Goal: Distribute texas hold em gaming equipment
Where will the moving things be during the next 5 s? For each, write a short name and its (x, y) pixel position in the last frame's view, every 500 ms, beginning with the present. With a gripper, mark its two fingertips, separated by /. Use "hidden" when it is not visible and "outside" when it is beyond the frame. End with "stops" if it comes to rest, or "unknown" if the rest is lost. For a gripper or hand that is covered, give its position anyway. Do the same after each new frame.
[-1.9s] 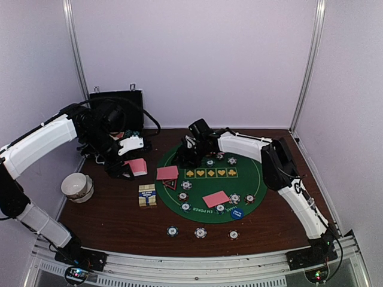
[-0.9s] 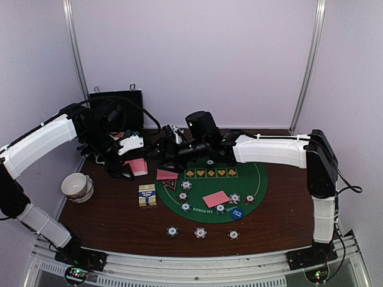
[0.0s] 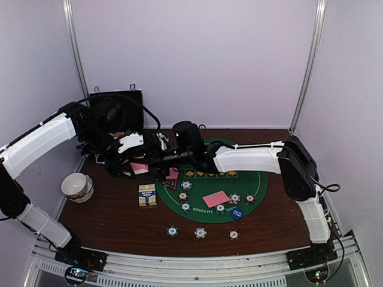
red-backed playing card: (137, 164) (138, 164) (141, 163) (144, 163) (151, 159) (176, 146) (211, 136) (214, 145) (213, 149) stops
robot's right gripper: (129, 160)/(140, 173) (131, 164)/(140, 174) (140, 162)/(146, 169) (147, 161)/(150, 165) (152, 160)/(152, 160) (181, 142)/(181, 142) (217, 133)/(217, 133) (218, 142)/(218, 142) (217, 143)/(222, 146) (221, 130)/(229, 135) (176, 158)/(188, 167)

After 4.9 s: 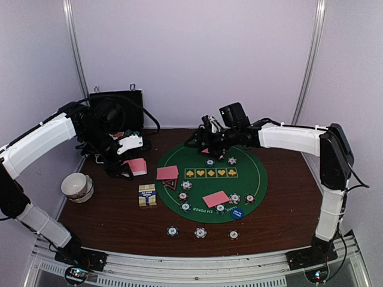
red-backed playing card: (135, 165) (135, 165) (136, 164) (137, 164) (138, 164) (141, 164) (142, 163) (144, 162) (166, 164) (203, 178) (214, 195)
robot's right gripper: (186, 144)/(198, 152) (156, 158)/(165, 170) (144, 162)/(152, 174) (133, 162)/(141, 174) (130, 166)/(138, 176) (141, 164)/(147, 172) (146, 162)/(150, 167) (150, 162)/(150, 162) (176, 159)/(176, 159) (211, 175)/(211, 175) (224, 193)/(224, 193)

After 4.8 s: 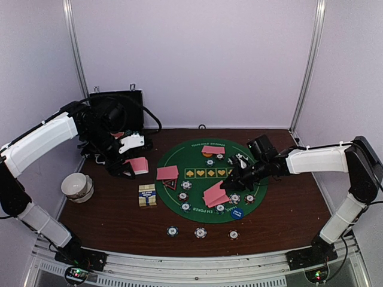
red-backed playing card: (214, 193) (213, 197) (212, 202) stops
red-backed face card: (137, 164) (137, 164) (137, 164) (138, 164) (138, 164) (138, 164) (139, 166) (141, 166) (142, 165) (157, 161) (184, 154)
robot's right gripper: (221, 188)/(221, 188) (228, 196)/(230, 197) (229, 187)/(234, 189) (168, 164)/(184, 173) (141, 161)/(154, 175) (135, 160)/(145, 173) (136, 164)/(144, 174) (144, 163)/(149, 169) (148, 164)/(149, 167) (155, 163)/(155, 163) (186, 155)/(186, 155)

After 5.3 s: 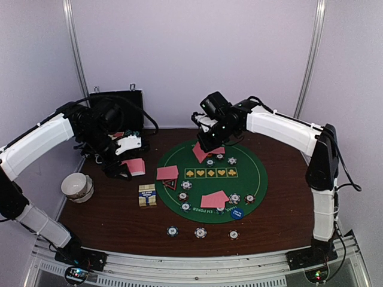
red-backed face card: (202, 150) (199, 164) (198, 172) stops
red-backed black number card: (133, 166) (133, 166) (133, 166) (133, 167) (133, 167) (133, 167) (133, 167) (134, 167) (135, 166) (137, 167) (141, 167)
robot's right gripper: (202, 148)/(202, 148) (198, 157)/(198, 157) (195, 169)/(197, 162) (194, 170)/(203, 148) (207, 128)/(232, 123) (173, 157)/(190, 166) (148, 164)/(163, 177) (139, 163)/(153, 178) (134, 164)/(147, 179) (132, 166)/(142, 181) (141, 166)/(150, 177)

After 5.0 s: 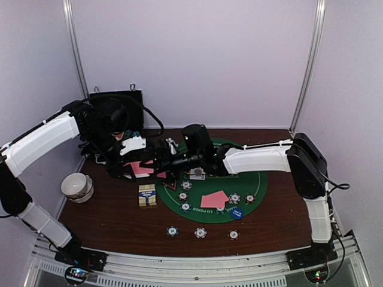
red-backed black number card: (141, 167) (142, 167) (142, 166) (143, 165) (175, 149) (207, 149) (207, 174) (206, 188) (207, 187) (210, 183) (208, 180)
robot's right gripper: (141, 165)/(150, 177) (147, 167)/(152, 173) (148, 165)/(150, 167) (149, 166)/(149, 167) (179, 149)/(179, 149) (211, 147)/(211, 147) (211, 163)/(211, 163) (202, 176)/(203, 173) (207, 182)/(210, 167) (216, 182)/(220, 166) (211, 179)/(219, 164)

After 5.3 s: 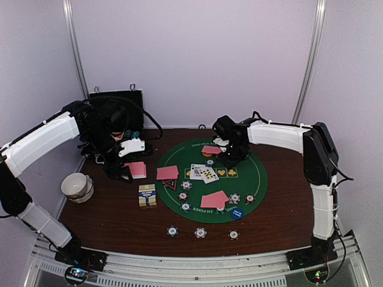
robot's right gripper: (225, 167)/(232, 162) (218, 186)/(224, 182) (210, 182)/(217, 180) (185, 172)/(201, 171) (145, 163)/(160, 171) (136, 166)/(148, 178) (130, 160)/(139, 175) (134, 163)/(143, 177) (140, 162)/(146, 172) (140, 162)/(144, 171) (144, 162)/(146, 166)

